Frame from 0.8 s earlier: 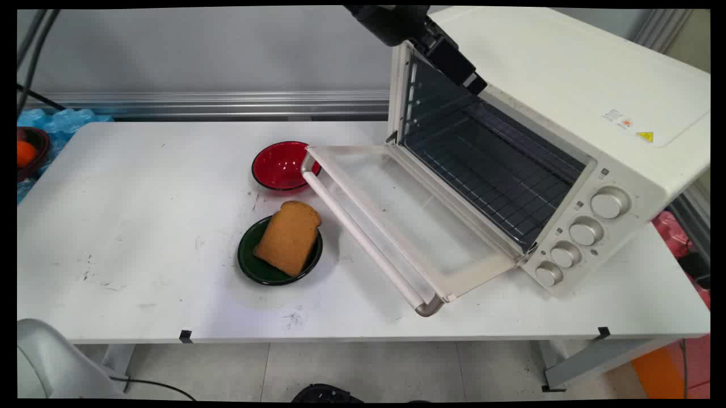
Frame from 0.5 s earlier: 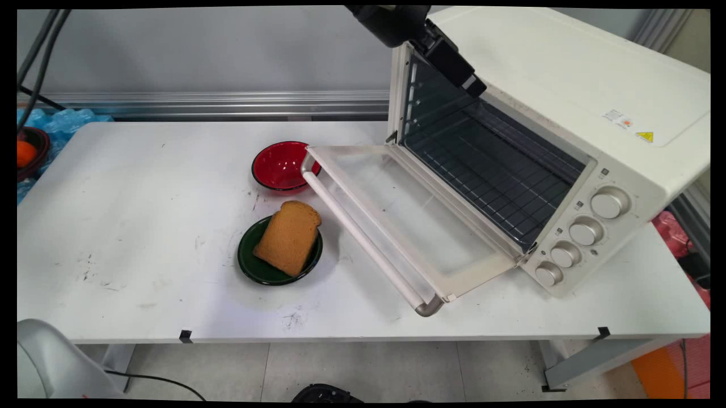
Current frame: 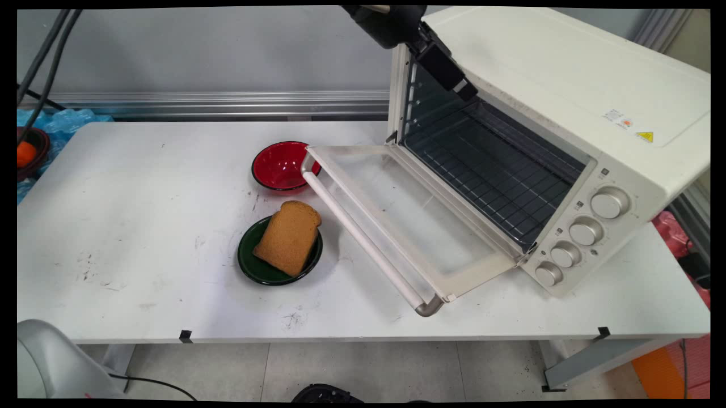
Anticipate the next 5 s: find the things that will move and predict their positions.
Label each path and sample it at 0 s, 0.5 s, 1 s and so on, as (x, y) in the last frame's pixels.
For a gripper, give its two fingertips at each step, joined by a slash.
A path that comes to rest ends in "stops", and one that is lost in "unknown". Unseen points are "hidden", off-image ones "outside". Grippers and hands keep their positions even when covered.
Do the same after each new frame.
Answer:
black robot gripper: (471, 95)/(457, 73) (459, 98)/(444, 68) (448, 103)/(432, 69) (429, 117)/(411, 76) (374, 161)/(358, 118) (327, 204)/(313, 159) (305, 241)/(292, 194) (309, 259)/(295, 214) (324, 259)/(309, 221) (339, 259)/(323, 229) (351, 256)/(336, 230)

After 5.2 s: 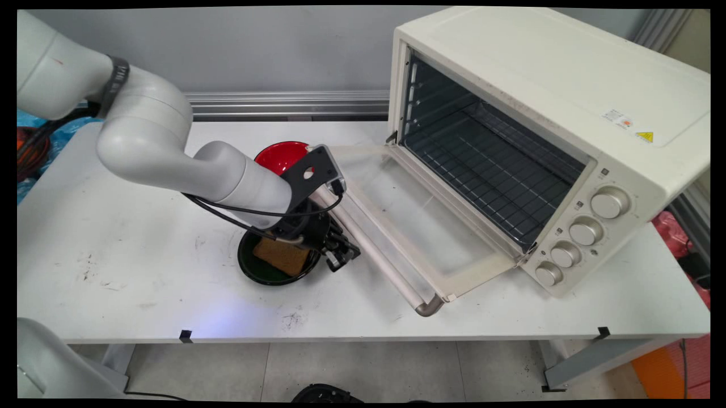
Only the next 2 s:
glass oven door with handle: (407, 220) (409, 219) (416, 212) (428, 200) (440, 187)
black robot gripper: (356, 254)/(341, 230) (362, 250)/(349, 227) (370, 239)/(356, 219) (383, 218)/(370, 198) (404, 194)/(390, 175)

